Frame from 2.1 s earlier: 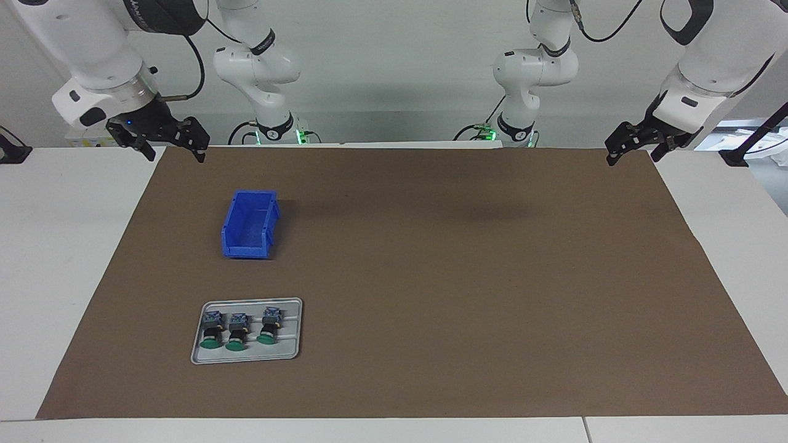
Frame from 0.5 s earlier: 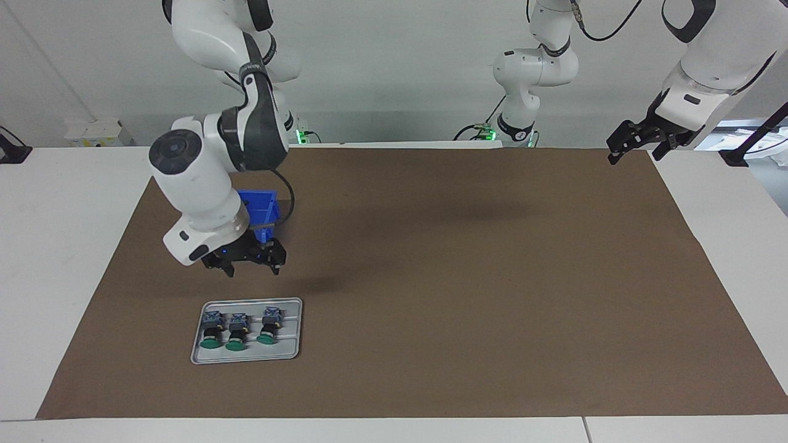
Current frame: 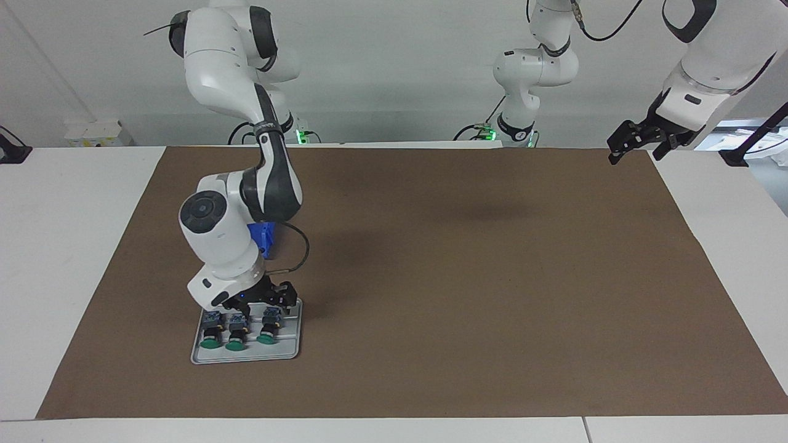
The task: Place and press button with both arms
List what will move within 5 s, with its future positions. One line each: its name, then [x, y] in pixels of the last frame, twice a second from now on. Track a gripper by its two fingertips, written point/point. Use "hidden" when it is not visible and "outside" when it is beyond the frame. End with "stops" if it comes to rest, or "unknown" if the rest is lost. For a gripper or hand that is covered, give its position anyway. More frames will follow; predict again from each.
green push button: [270, 325] [270, 325] [270, 325] [275, 315] [317, 289] [379, 260] [393, 252] [407, 245] [416, 240] stops
robot's right gripper: [251, 316]/[287, 315] [254, 322]/[287, 321] [258, 323]/[285, 322] [260, 318]/[276, 317] [316, 282]/[332, 284] [388, 247]/[402, 254] [413, 234]/[419, 246] [418, 239]/[420, 251] [414, 237]/[416, 249] [419, 224]/[424, 249] [364, 220]/[377, 249]

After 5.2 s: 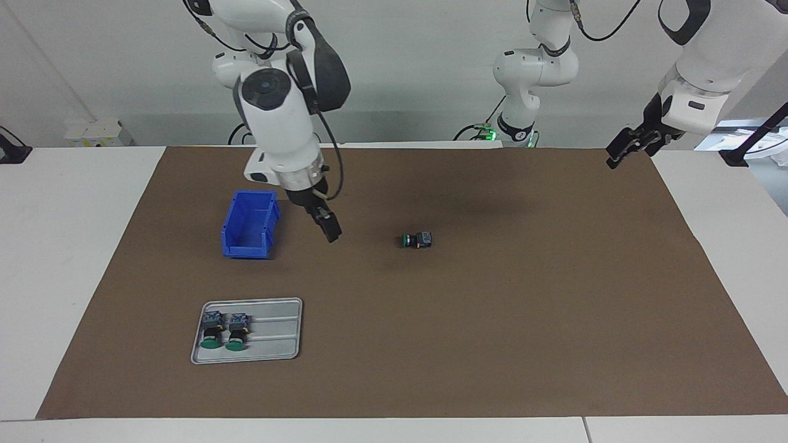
green push button: [416, 240] [416, 240] [416, 240] [416, 240] [416, 240] [416, 240] [416, 240] [419, 241] [432, 243] [450, 238] [459, 239]
robot's left gripper: [613, 165]/[648, 152] [564, 180]/[588, 158] [497, 213]/[507, 183] [440, 233]/[442, 203] [413, 243]/[413, 214] [412, 251]/[410, 223] [411, 248]/[410, 233] [410, 247]/[410, 237] [430, 252]/[429, 241] [447, 246]/[446, 235] [455, 246]/[454, 235]
robot's right gripper: [312, 212]/[332, 239] [194, 169]/[229, 183] [153, 152]/[196, 161] stops

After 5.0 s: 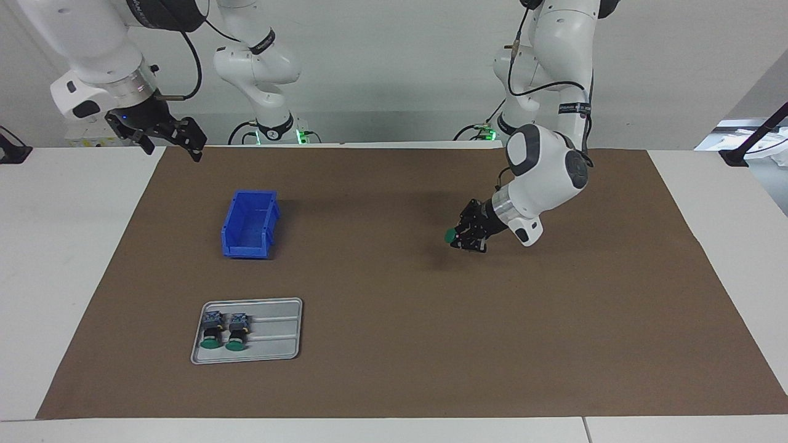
green push button: [459, 239] [467, 237] [476, 235] [476, 235] [473, 240] stops
robot's left gripper: [455, 246]/[454, 235] [467, 243]/[466, 233] [474, 239]/[472, 230] [473, 240]/[470, 231] [467, 246]/[464, 236] stops

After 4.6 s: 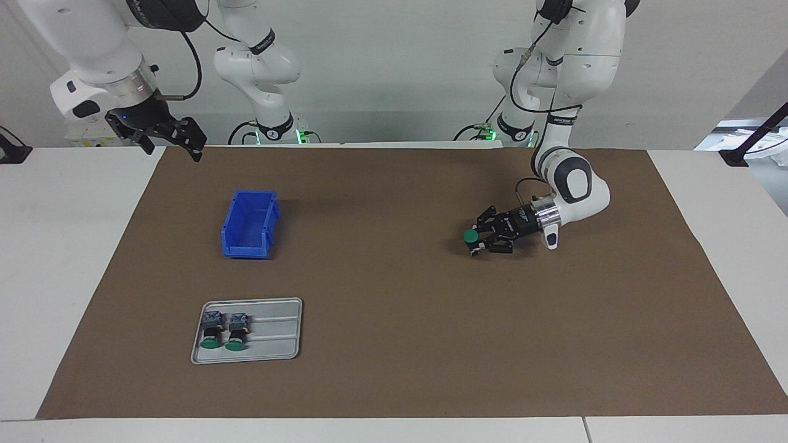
robot's left gripper: [471, 248]/[466, 238] [470, 247]/[466, 238] [469, 247]/[466, 237] [470, 247]/[466, 237] [471, 248]/[466, 237] [480, 255]/[468, 228] [484, 253]/[471, 226] [494, 241]/[483, 214] [509, 237]/[508, 214] [509, 231]/[526, 213] [501, 230]/[513, 224]

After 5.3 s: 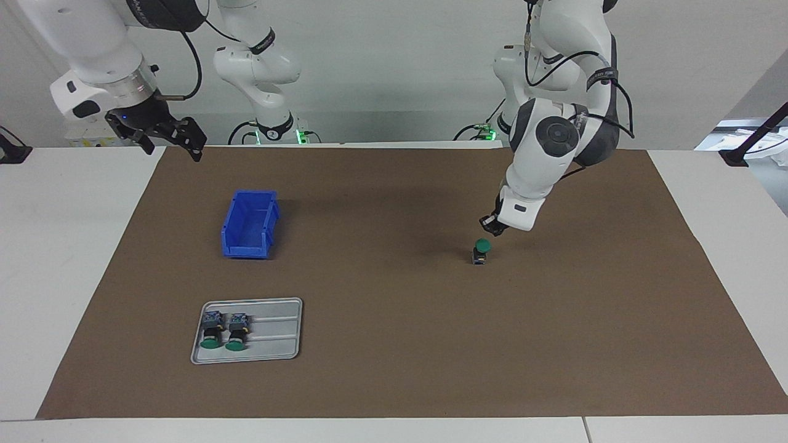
robot's left gripper: [495, 234]/[498, 232] [489, 242]/[489, 242] [488, 246]/[488, 246] [488, 247]/[488, 247] [487, 247]/[487, 247] [485, 246]/[486, 246] [498, 244]/[504, 241] [537, 240]/[558, 229] [592, 211]/[621, 201] [613, 181]/[649, 174] [614, 170]/[651, 164]

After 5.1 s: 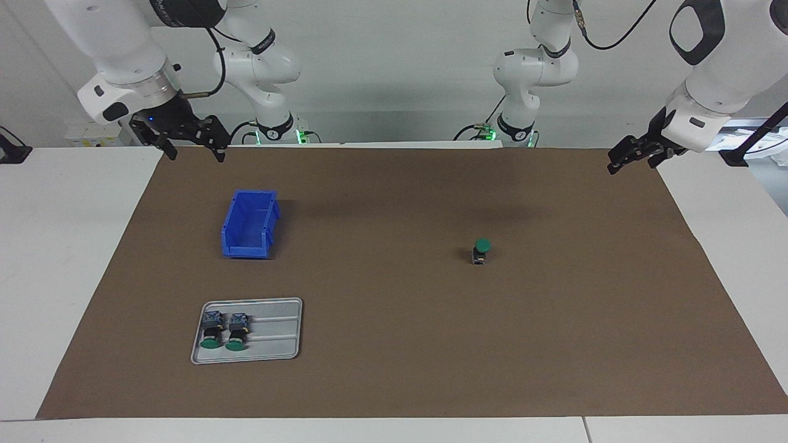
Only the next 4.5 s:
green push button: [480, 251] [480, 251] [480, 251] [480, 251] [480, 251] [478, 251] [467, 250] [456, 250] [321, 226] [256, 212]
robot's right gripper: [177, 156]/[221, 158] [314, 179]/[356, 179] [431, 224]/[468, 229] [457, 234]/[493, 237] [467, 249]/[501, 249] [470, 252]/[497, 251] [474, 254]/[489, 253] [446, 253]/[459, 252] [318, 230]/[332, 228] [246, 211]/[259, 210]

